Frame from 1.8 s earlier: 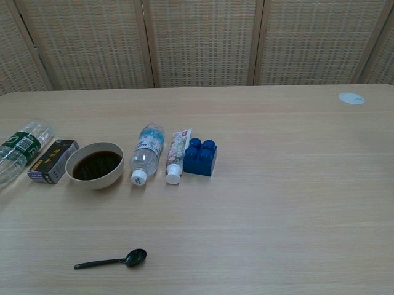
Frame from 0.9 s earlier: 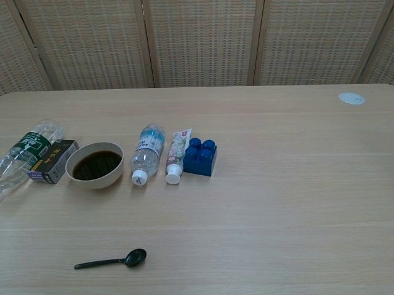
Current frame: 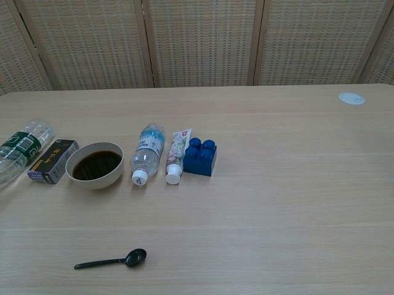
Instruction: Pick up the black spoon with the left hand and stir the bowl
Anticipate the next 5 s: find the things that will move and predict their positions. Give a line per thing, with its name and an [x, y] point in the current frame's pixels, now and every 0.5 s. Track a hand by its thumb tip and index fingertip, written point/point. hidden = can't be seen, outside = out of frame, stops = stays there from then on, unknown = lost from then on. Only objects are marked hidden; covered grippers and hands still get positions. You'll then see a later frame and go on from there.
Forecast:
black plastic spoon: [114, 261] [114, 261] [114, 261] [114, 261] [114, 261] [114, 261] [116, 257] [117, 249] stops
left robot hand: outside [0, 220]/[25, 165] [31, 238]/[57, 194] [63, 246]/[83, 216] [83, 260]/[100, 232] [89, 267]/[104, 240] [92, 265]/[106, 240] [94, 251]/[106, 227] [90, 251]/[102, 228] [88, 253]/[97, 234] [93, 253]/[100, 235]

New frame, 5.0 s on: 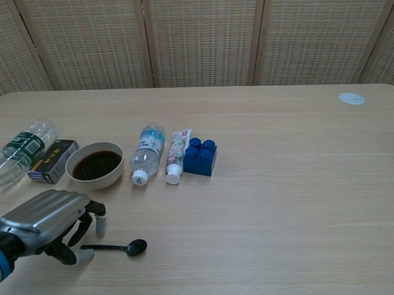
black plastic spoon: [118, 248] [118, 247] [115, 252] [112, 255] [106, 241] [91, 191] [69, 140] [67, 143] [83, 157] [98, 156] [103, 151]
left robot hand: [93, 253]/[100, 235] [94, 250]/[97, 241] [92, 251]/[95, 244] [90, 251]/[92, 245] [83, 236]/[86, 230] [67, 183]/[71, 177] [49, 125]/[54, 120] [51, 123]/[57, 119] [69, 137]/[75, 132] [84, 139]/[90, 134] [89, 133]/[95, 129]

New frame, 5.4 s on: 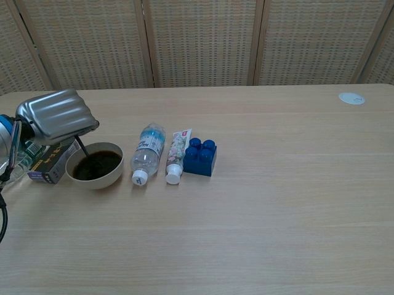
black plastic spoon: [87, 155] [96, 156] [93, 156] [90, 161] [101, 156] [102, 156] [100, 158] [91, 158] [91, 158] [98, 152] [86, 159]
left robot hand: [74, 139]/[79, 134] [83, 140]/[89, 135] [81, 140]/[86, 135] [80, 147]/[86, 142] [88, 141]/[94, 136] [90, 141]/[97, 137] [91, 144]/[97, 140] [79, 144]/[85, 139] [80, 145]/[86, 140] [85, 138]/[91, 133] [73, 146]/[79, 141]

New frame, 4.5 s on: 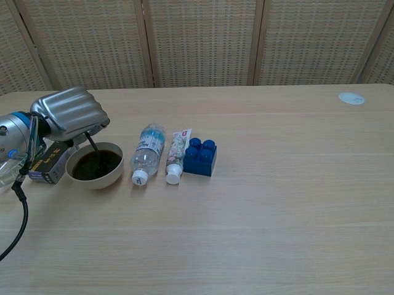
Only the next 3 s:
black plastic spoon: [98, 152] [86, 159] [78, 161] [77, 163] [83, 165] stops
left robot hand: [85, 138]/[91, 133] [73, 146]/[79, 141] [65, 149]/[71, 145] [55, 152]/[66, 142] [38, 155]/[72, 127] [7, 122]/[27, 83] outside

